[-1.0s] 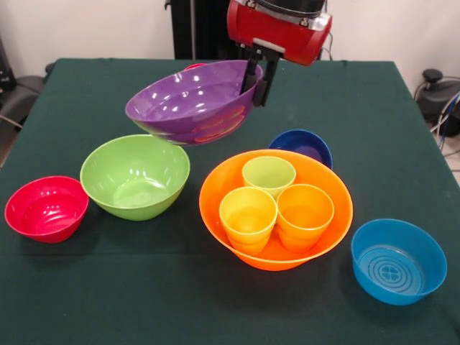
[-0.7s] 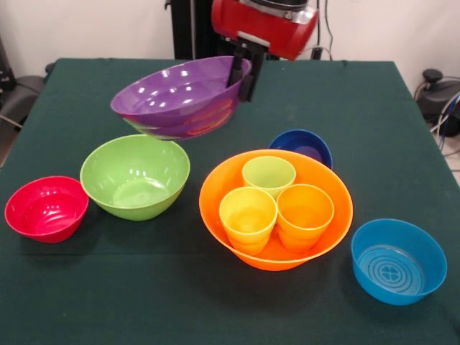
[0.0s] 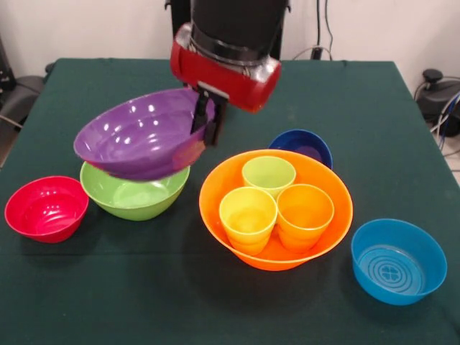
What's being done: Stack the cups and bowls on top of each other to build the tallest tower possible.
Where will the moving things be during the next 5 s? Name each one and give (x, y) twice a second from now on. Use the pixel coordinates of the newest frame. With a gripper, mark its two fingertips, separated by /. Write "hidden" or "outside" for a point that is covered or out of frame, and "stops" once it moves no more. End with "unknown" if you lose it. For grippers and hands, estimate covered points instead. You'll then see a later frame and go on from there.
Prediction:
purple bowl: (145, 134) (190, 152) (208, 155) (233, 155) (259, 149) (287, 151) (300, 165) (289, 167) (287, 167) (283, 170) (281, 172)
robot gripper: (195, 137)/(209, 144) (242, 162)/(256, 170) (265, 168)/(280, 175) (289, 169)/(304, 177) (314, 165)/(329, 175) (341, 167)/(356, 178) (352, 180)/(367, 191) (339, 185)/(352, 196) (335, 187)/(348, 198) (331, 190)/(344, 201) (331, 192)/(344, 202)

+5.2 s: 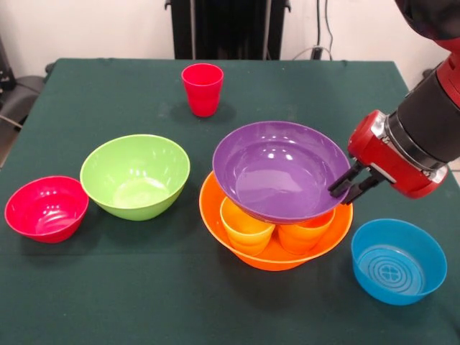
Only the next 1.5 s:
robot gripper: (331, 193)/(344, 203) (327, 187)/(352, 206) (321, 184)/(356, 211) (321, 185)/(355, 213)

